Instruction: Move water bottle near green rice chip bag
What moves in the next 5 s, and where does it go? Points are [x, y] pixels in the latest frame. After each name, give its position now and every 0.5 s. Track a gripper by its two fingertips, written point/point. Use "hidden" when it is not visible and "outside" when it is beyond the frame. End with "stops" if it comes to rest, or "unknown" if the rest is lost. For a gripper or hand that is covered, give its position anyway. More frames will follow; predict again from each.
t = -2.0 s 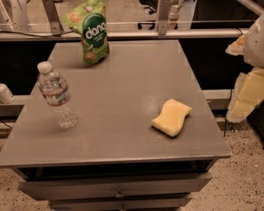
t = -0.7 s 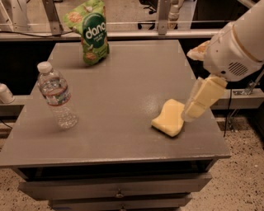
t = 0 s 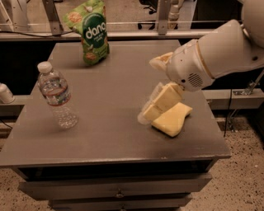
clear water bottle: [57, 96] [57, 96] [57, 96] [57, 96] [57, 96] [57, 96] [57, 96] [57, 96] [57, 96] [60, 90] [66, 83]
robot gripper: [142, 120]/[151, 62] [129, 121]/[140, 62] [116, 122]/[130, 63] [112, 120]/[123, 61] [103, 121]/[109, 63] [92, 123]/[96, 67] [80, 127]/[82, 72] [67, 126]/[74, 73] [56, 120]/[68, 76] [57, 108]/[65, 84] [64, 101]/[72, 79]

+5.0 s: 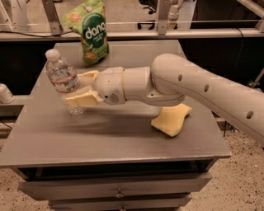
clear water bottle: [66, 83] [78, 74] [89, 64] [97, 54] [99, 44] [105, 41] [111, 38] [110, 38] [111, 39] [112, 40] [114, 40]
robot gripper: [64, 101]/[72, 79] [75, 91]/[84, 69] [87, 81]/[95, 60] [94, 71]/[104, 51] [96, 60]/[105, 42] [101, 55]/[110, 40] [106, 49]/[115, 38] [105, 48]/[114, 38] [106, 49]/[115, 38] [106, 50]/[115, 40] [108, 51]/[117, 40]

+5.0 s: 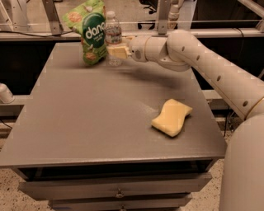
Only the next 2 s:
robot gripper: [108, 51]/[117, 40] [109, 54]/[122, 40] [108, 61]/[135, 36] [116, 61]/[143, 33] [124, 61]/[151, 30]

